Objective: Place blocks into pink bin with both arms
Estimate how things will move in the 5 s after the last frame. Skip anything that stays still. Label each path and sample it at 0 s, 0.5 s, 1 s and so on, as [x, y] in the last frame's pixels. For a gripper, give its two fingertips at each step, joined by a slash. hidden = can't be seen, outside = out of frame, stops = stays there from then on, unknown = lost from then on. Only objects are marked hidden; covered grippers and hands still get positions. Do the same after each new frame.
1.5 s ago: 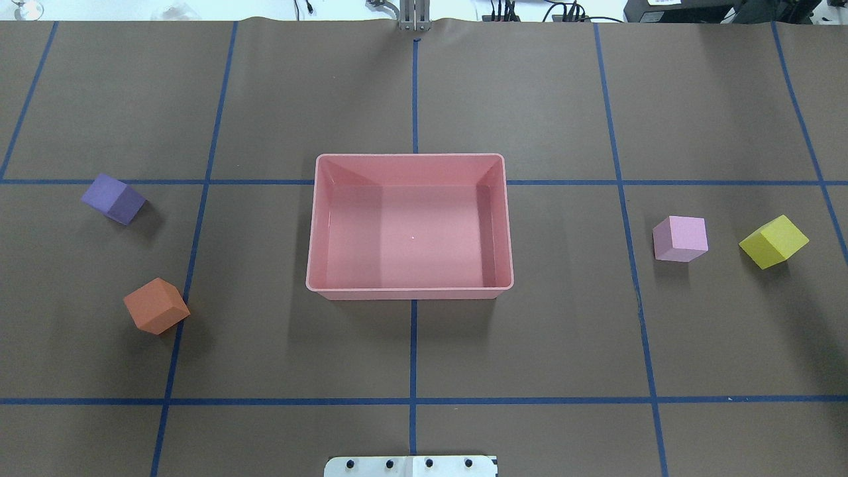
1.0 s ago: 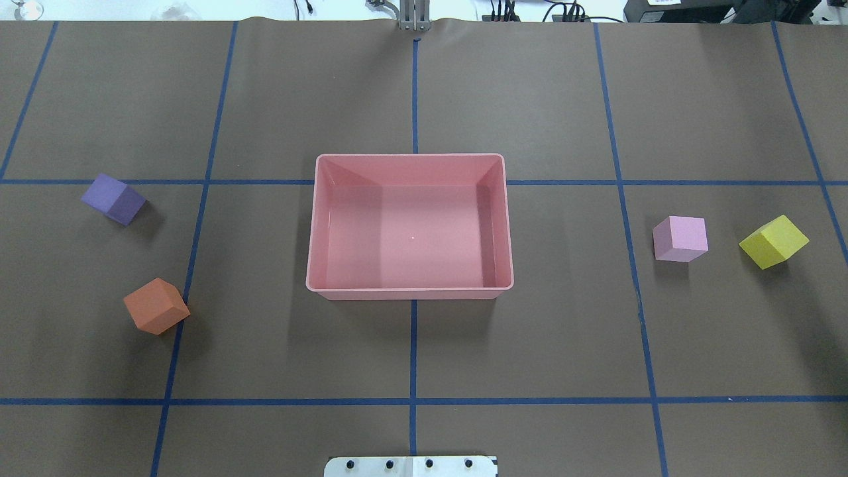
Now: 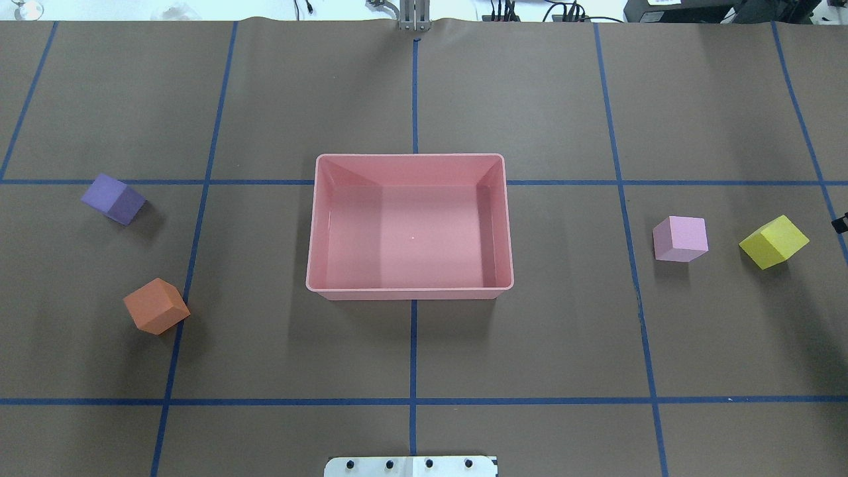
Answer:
yellow block: [774, 241] [774, 241] [774, 241] [774, 241] [776, 240] [770, 224] [719, 192] [623, 174] [544, 211] [465, 247] [424, 247]
robot's left gripper: outside outside outside outside outside outside [74, 212]/[117, 214] [120, 238]/[149, 262] [129, 258]/[152, 293] [139, 276]/[160, 313] [145, 286]/[166, 324]
robot's right gripper: [839, 227]/outside [818, 244]/outside [799, 254]/[832, 229] [770, 249]/[801, 224] [768, 248]/[797, 224] [763, 242]/[784, 227] [724, 183]/[752, 174] [586, 169]/[619, 170] [481, 215]/[517, 221] [436, 247]/[469, 253] [423, 232]/[474, 244]

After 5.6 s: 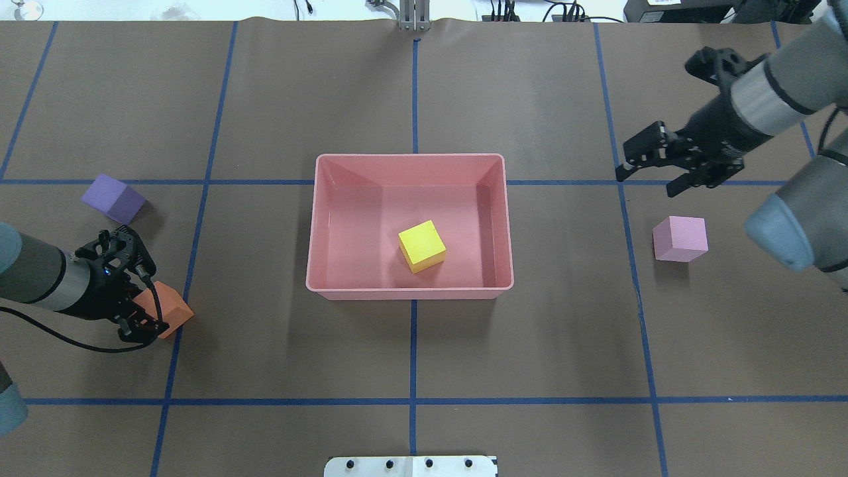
orange block: [160, 309] [199, 263] [237, 216] [299, 194] [352, 216] [371, 248] [375, 260] stops
pink block: [680, 238] [680, 238] [680, 238] [680, 238] [680, 238] [675, 238] [639, 226] [562, 197] [495, 177] [481, 196] [467, 214]
robot's left gripper: [147, 297]/[165, 330] [152, 292]/[165, 317] [210, 218]/[229, 235] [291, 179]/[317, 190] [335, 208]/[363, 220] [305, 183]/[349, 201] [157, 154]/[197, 179] [49, 143]/[86, 173] [47, 154]/[86, 177] [63, 158]/[104, 175] [90, 175]/[131, 186]
robot's right gripper: [618, 180]/[665, 193] [713, 212]/[759, 214] [699, 234]/[746, 238] [674, 231]/[721, 236] [663, 226]/[709, 231] [656, 231]/[699, 235] [640, 219]/[670, 221] [570, 170]/[601, 177] [474, 165]/[503, 175] [439, 196]/[467, 203] [433, 200]/[478, 212]

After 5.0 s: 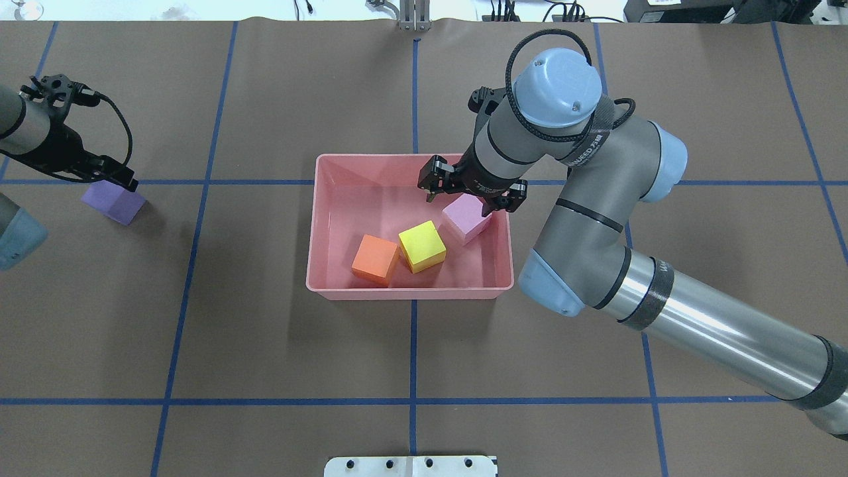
purple block: [114, 199] [115, 199] [122, 201] [189, 184] [322, 163] [371, 195] [376, 197] stops
robot's left gripper: [91, 176]/[132, 186] [92, 187]/[131, 199] [120, 194]/[145, 202] [199, 158]/[224, 156] [329, 170]/[358, 157] [359, 195]/[386, 184] [339, 181]/[377, 168] [210, 180]/[256, 171] outside/[44, 191] outside outside
robot's right gripper: [432, 200]/[479, 212] [463, 178]/[514, 194] [585, 149]/[634, 164] [683, 178]/[732, 184] [706, 191]/[755, 194] [709, 194]/[758, 198] [713, 196]/[762, 200] [763, 193]/[812, 194] outside outside outside

